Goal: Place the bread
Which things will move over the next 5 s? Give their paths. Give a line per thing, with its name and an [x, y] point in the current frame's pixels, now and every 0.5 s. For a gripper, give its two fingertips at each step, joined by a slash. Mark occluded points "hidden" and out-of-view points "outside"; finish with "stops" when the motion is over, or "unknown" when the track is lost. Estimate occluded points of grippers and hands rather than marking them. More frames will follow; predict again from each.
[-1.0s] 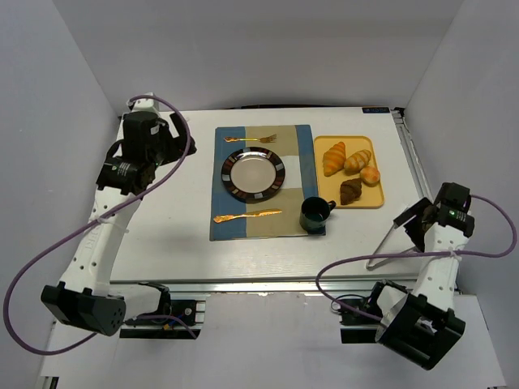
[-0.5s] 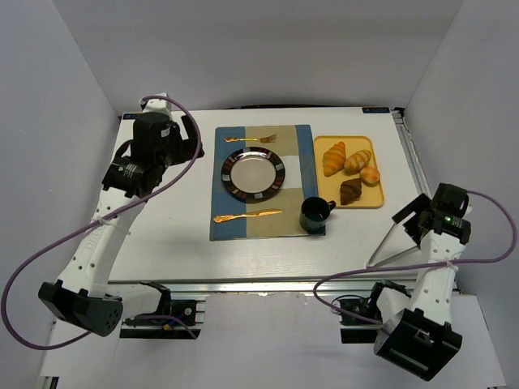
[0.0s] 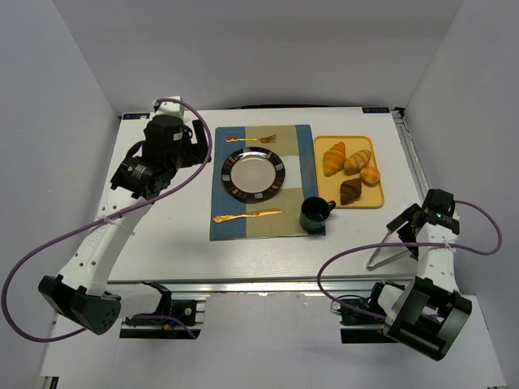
metal tongs: [396, 241] [396, 241] [396, 241] [396, 241] [395, 241] [393, 241] [393, 241] [393, 241] [395, 240] [425, 201] [377, 185]
robot's left gripper: [175, 151]/[205, 147] [171, 152]/[201, 148] [168, 152]/[199, 148] [167, 152]/[198, 148] [166, 152]/[197, 148] [164, 153]/[195, 149] [163, 154]/[194, 150] [162, 154]/[193, 150] stops
robot's right gripper: [393, 233]/[412, 254] [389, 239]/[406, 259] [397, 228]/[414, 249] [395, 231]/[414, 251] [384, 230]/[405, 248] [379, 234]/[400, 250] [379, 238]/[400, 256] [376, 240]/[397, 256] [382, 240]/[393, 249] [396, 207]/[408, 217] [367, 184]/[377, 192]

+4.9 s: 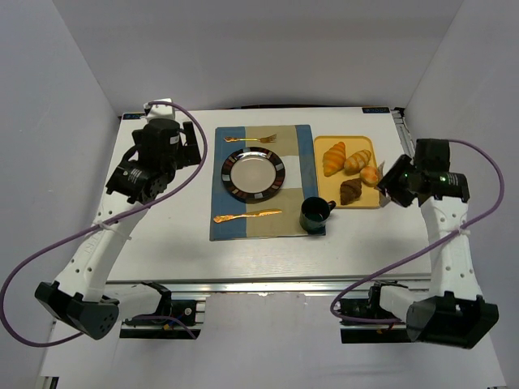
dark brown croissant: [350, 191] [350, 191] [350, 191] [350, 191] [335, 147] [265, 156] [251, 170] stops
metal tongs: [384, 185] [358, 187] [351, 188] [350, 192] [340, 157] [272, 162] [257, 170] [256, 167] [352, 159] [387, 224] [374, 239]
robot's right gripper: [377, 187]/[388, 196] [349, 191]/[360, 197] [348, 191]/[364, 198] [347, 199]/[359, 205] [346, 166]/[358, 170] [258, 164]/[269, 164] [256, 175]/[267, 175] [254, 176]/[271, 175] [324, 153]/[342, 160] [371, 232]/[383, 243] [355, 237]/[374, 255]

